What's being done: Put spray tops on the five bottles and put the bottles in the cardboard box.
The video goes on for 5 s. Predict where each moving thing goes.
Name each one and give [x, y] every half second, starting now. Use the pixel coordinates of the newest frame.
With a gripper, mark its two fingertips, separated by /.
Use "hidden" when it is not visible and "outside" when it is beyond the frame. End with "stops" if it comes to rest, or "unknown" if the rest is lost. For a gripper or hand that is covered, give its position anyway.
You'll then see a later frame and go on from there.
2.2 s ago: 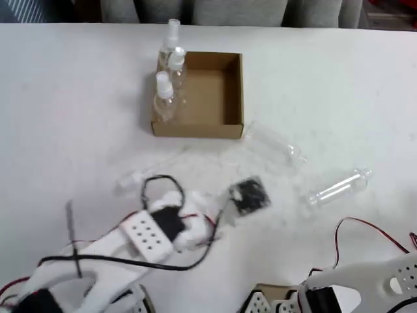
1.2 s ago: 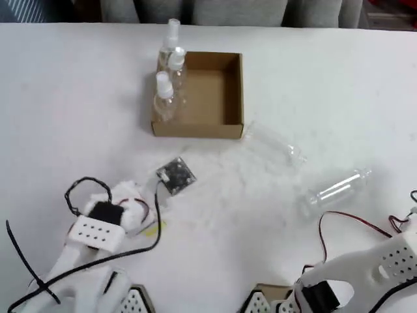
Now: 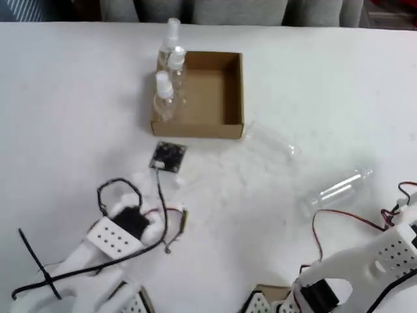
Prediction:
white spray top with tube: [147, 172] [147, 170] [147, 165] [147, 163] [147, 163] [147, 163] hidden hidden hidden hidden hidden
left gripper: [181, 215]/[146, 186] [192, 201]/[154, 184] [167, 194]/[137, 179] [146, 185]/[123, 174] [143, 179]/[121, 171] [165, 171]/[137, 168] [190, 162]/[157, 164] [188, 174]/[159, 172] [190, 176]/[160, 170] [196, 174]/[165, 169] [199, 179]/[171, 173]
right gripper: [381, 239]/[404, 252] [373, 233]/[397, 246] [371, 232]/[396, 246] [370, 231]/[395, 245] [369, 231]/[394, 245] [364, 230]/[390, 245] stops

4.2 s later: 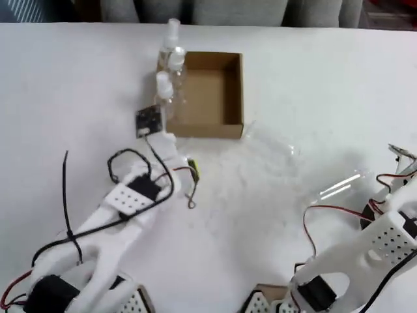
left gripper: [195, 171]/[162, 166] [197, 176]/[167, 170] [200, 181]/[173, 175] [202, 186]/[179, 180] [178, 199]/[161, 190] [155, 212]/[143, 200] [143, 215]/[134, 203] [147, 205]/[138, 196] [161, 185]/[145, 179] [174, 166]/[152, 162] [188, 147]/[160, 147]
right gripper: [362, 230]/[388, 244] [362, 230]/[388, 244] [362, 230]/[388, 244] [362, 230]/[388, 244] [361, 229]/[387, 244] [361, 229]/[387, 243] [359, 229]/[385, 243] [353, 228]/[381, 243] [330, 232]/[358, 243] [307, 236]/[336, 244] [293, 239]/[323, 244]

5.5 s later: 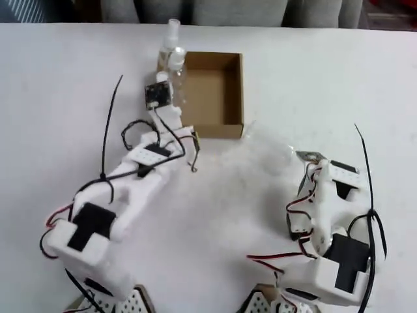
left gripper: [194, 142]/[166, 145] [194, 135]/[163, 143] [191, 157]/[162, 158] [198, 165]/[167, 162] [198, 174]/[167, 170] [175, 198]/[152, 187] [148, 215]/[130, 200] [135, 217]/[118, 200] [134, 217]/[116, 199] [131, 221]/[113, 202] [129, 228]/[112, 210]

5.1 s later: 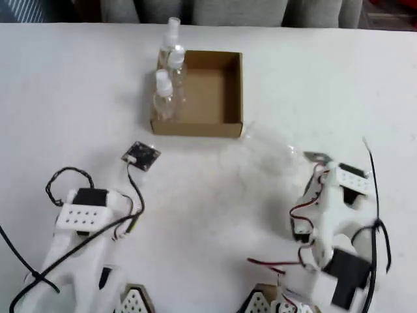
clear plastic bottle: hidden hidden [338, 190] [338, 190] [335, 195] [337, 186] hidden [352, 199] [351, 214] [343, 243] hidden
left gripper: [129, 230]/[112, 211] [131, 234]/[116, 217] [132, 237]/[119, 220] stops
right gripper: [297, 241]/[327, 246] [324, 204]/[354, 216] [342, 179]/[372, 196] [347, 173]/[376, 195] [341, 178]/[369, 196] [343, 169]/[370, 184] [335, 170]/[362, 183] [347, 179]/[373, 192] [336, 217]/[361, 227] [326, 234]/[352, 242] [326, 233]/[352, 241]

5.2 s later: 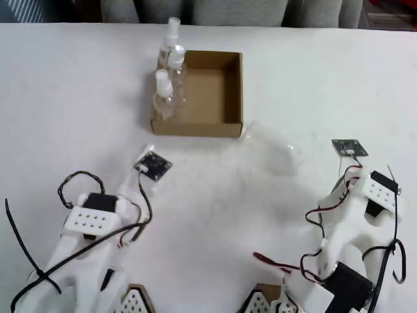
clear plastic bottle: hidden hidden hidden hidden hidden hidden hidden hidden [323, 145] [314, 144] [289, 151]
right gripper: [326, 232]/[352, 240] [323, 233]/[349, 240] [322, 233]/[348, 239] [318, 237]/[344, 238] [320, 231]/[346, 233] [342, 217]/[368, 225] [346, 212]/[373, 221] [352, 173]/[380, 184] [317, 141]/[347, 148] [299, 132]/[330, 137] [271, 142]/[303, 147]

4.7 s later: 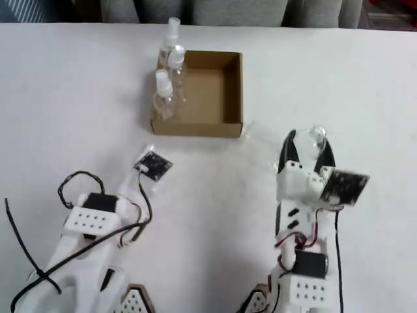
clear plastic bottle: [310, 143] [274, 156] [273, 159] [273, 162] stops
white spray top with tube: [138, 164] [134, 172] stops
left gripper: [132, 237]/[119, 220] [129, 227]/[115, 211] [132, 205]/[117, 190] [136, 182]/[119, 168] [144, 164]/[125, 151] [151, 160]/[129, 148] [154, 162]/[131, 148] [158, 161]/[131, 148] [160, 161]/[132, 147] [160, 160]/[132, 147] [157, 174]/[127, 159]
right gripper: [294, 130]/[325, 136] [256, 150]/[289, 155] [255, 153]/[287, 157] [253, 156]/[286, 160] stops

